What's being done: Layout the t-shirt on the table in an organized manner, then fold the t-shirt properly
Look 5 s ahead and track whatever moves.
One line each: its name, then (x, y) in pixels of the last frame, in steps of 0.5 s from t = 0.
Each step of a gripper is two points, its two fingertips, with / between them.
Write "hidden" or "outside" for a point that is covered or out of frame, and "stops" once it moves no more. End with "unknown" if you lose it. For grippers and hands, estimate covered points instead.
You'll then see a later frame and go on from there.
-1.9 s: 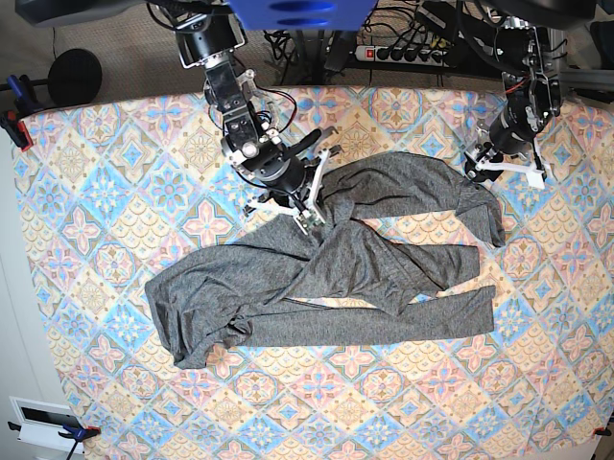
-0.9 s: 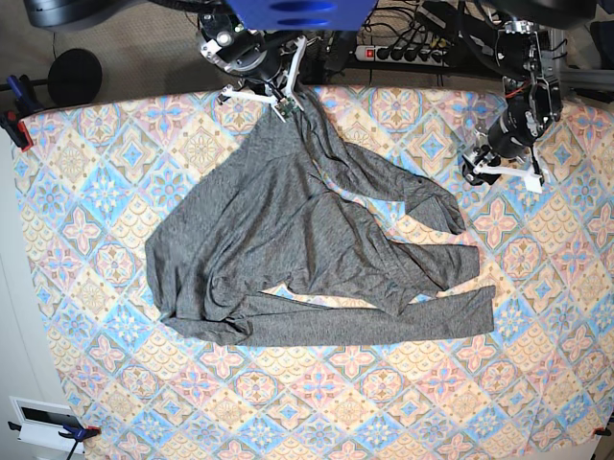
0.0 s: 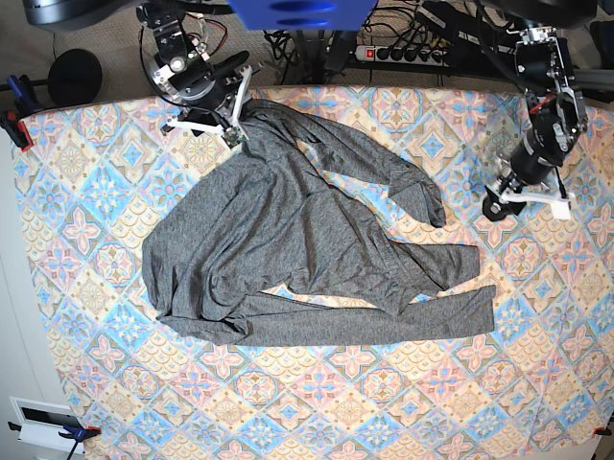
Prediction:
robot's left gripper: (498, 197)/(485, 213) (510, 230)/(497, 245) (520, 216)/(512, 234) (513, 259)/(513, 279) (455, 289)/(450, 309) (436, 282)/(427, 301) (438, 273)/(438, 274) (419, 279)/(418, 279) (464, 245)/(455, 256) (417, 262)/(405, 292) (423, 273)/(418, 283)
robot's right gripper: (235, 111)/(219, 121) (220, 149)/(204, 158) (210, 158)/(181, 172) (156, 200)/(125, 207) (194, 193)/(163, 204) (203, 191)/(173, 202) (203, 191)/(173, 201) (203, 192)/(173, 203) (205, 197)/(175, 207) (214, 194)/(183, 205) (214, 194)/(184, 206)

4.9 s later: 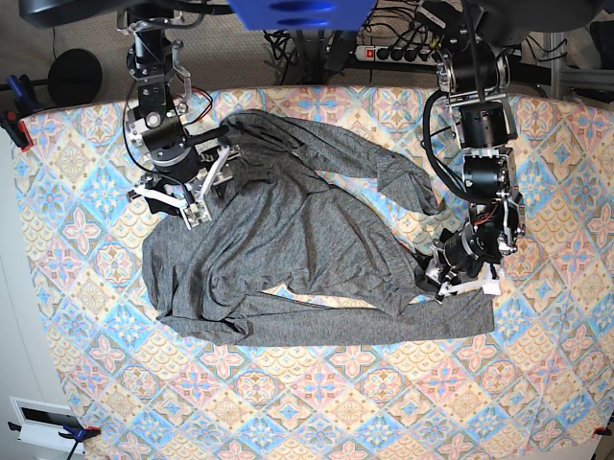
robot's left gripper: (424, 273)/(418, 286) (419, 274)/(416, 280) (406, 279)/(400, 298) (423, 275)/(415, 288) (413, 280)/(413, 281) (394, 230)/(394, 230) (424, 148)/(424, 149) (442, 220)/(428, 233) (408, 227)/(396, 247) (409, 246)/(396, 265) (433, 245)/(415, 261)
robot's right gripper: (214, 194)/(184, 206) (214, 194)/(184, 206) (214, 194)/(184, 206) (214, 195)/(184, 206) (214, 195)/(184, 206) (214, 195)/(183, 207) (214, 194)/(184, 205) (214, 193)/(183, 205) (229, 189)/(199, 202) stops

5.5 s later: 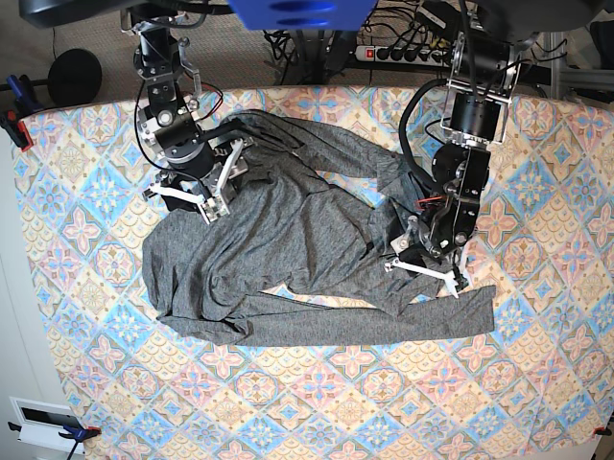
grey long-sleeved t-shirt: (291, 238) (291, 238) (291, 238) (291, 238) (291, 238) (292, 237) (301, 234) (310, 231) stops
robot's left gripper: (430, 242)/(410, 254) (420, 247)/(412, 250) (432, 232)/(417, 240) (438, 248)/(411, 261) (432, 235)/(415, 242) (420, 235)/(419, 236) (454, 185)/(452, 186) (509, 207)/(504, 208) (515, 183)/(478, 194) stops
robot's right gripper: (229, 188)/(199, 201) (229, 188)/(199, 201) (229, 188)/(199, 201) (230, 188)/(200, 201) (230, 188)/(200, 201) (229, 188)/(200, 202) (229, 186)/(199, 200) (229, 187)/(199, 200) (228, 188)/(198, 199) (210, 176)/(190, 168) (239, 174)/(220, 166)

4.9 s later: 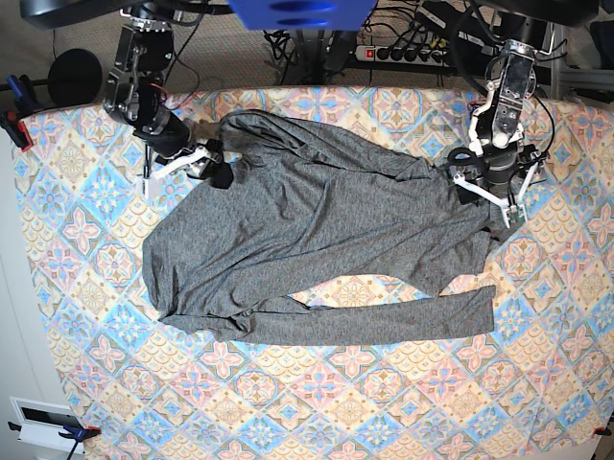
grey long-sleeved t-shirt: (313, 231) (307, 229) (302, 226) (290, 225) (281, 223) stops
robot's left gripper: (516, 186)/(479, 198) (517, 186)/(479, 198) (517, 187)/(480, 199) (548, 196)/(515, 217) stops
robot's right gripper: (234, 173)/(215, 166) (237, 162)/(236, 161) (170, 166)/(170, 166) (150, 164)/(149, 164) (124, 164)/(115, 163) (128, 179)/(104, 176) (143, 245)/(121, 242) (132, 228)/(119, 219) (136, 229)/(122, 221) (129, 222)/(129, 222) (120, 236)/(119, 236)

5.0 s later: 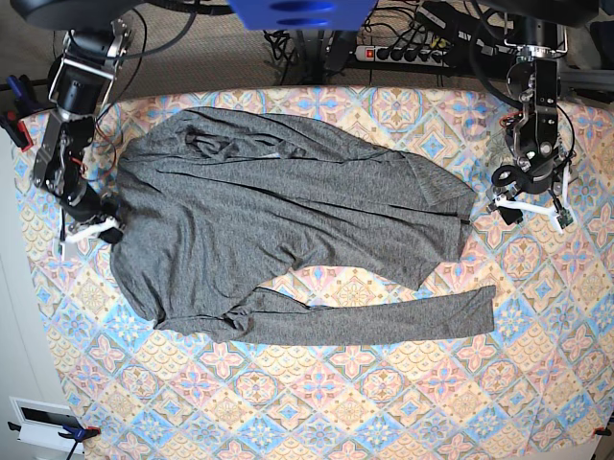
grey long-sleeved t-shirt: (277, 222) (269, 222) (262, 222) stops
robot's left gripper: (545, 193)/(513, 215) (545, 193)/(513, 214) (545, 194)/(513, 215) (531, 190)/(499, 213) (503, 196)/(480, 225) (479, 184)/(473, 194) (472, 206)/(472, 207) (389, 139)/(386, 140) (359, 148)/(333, 156) (346, 127)/(324, 131) (352, 101)/(343, 103)
robot's right gripper: (121, 233)/(121, 233) (95, 228)/(95, 228) (74, 217)/(71, 216) (66, 270)/(47, 264) (155, 223)/(132, 226) (178, 203)/(156, 207) (213, 172)/(197, 177) (162, 168)/(162, 168) (145, 149)/(145, 149) stops

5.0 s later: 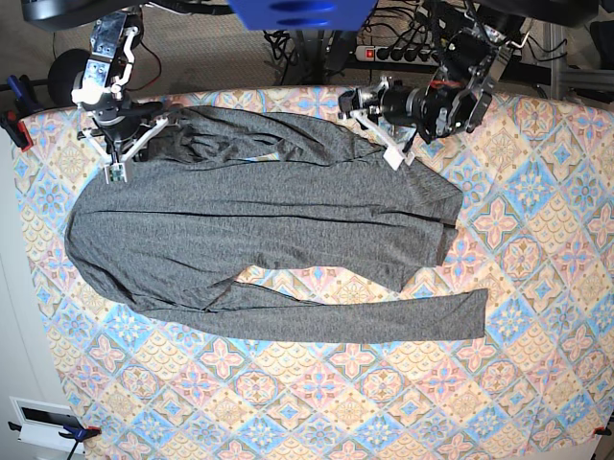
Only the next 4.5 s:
robot's left gripper: (353, 97)/(343, 100) (341, 90)/(322, 95) (335, 94)/(330, 95) (335, 101)/(324, 106) (319, 128)/(301, 137) (315, 113)/(296, 122) (327, 118)/(316, 124) (323, 132)/(322, 132) (299, 114)/(298, 115) (335, 95)/(315, 103)
robot's right gripper: (145, 152)/(145, 152) (146, 152)/(146, 152) (147, 152)/(147, 152) (147, 152)/(147, 152) (147, 151)/(147, 151) (147, 152)/(147, 152) (147, 152)/(147, 152) (147, 152)/(147, 152) (160, 152)/(160, 152) (164, 152)/(164, 152)

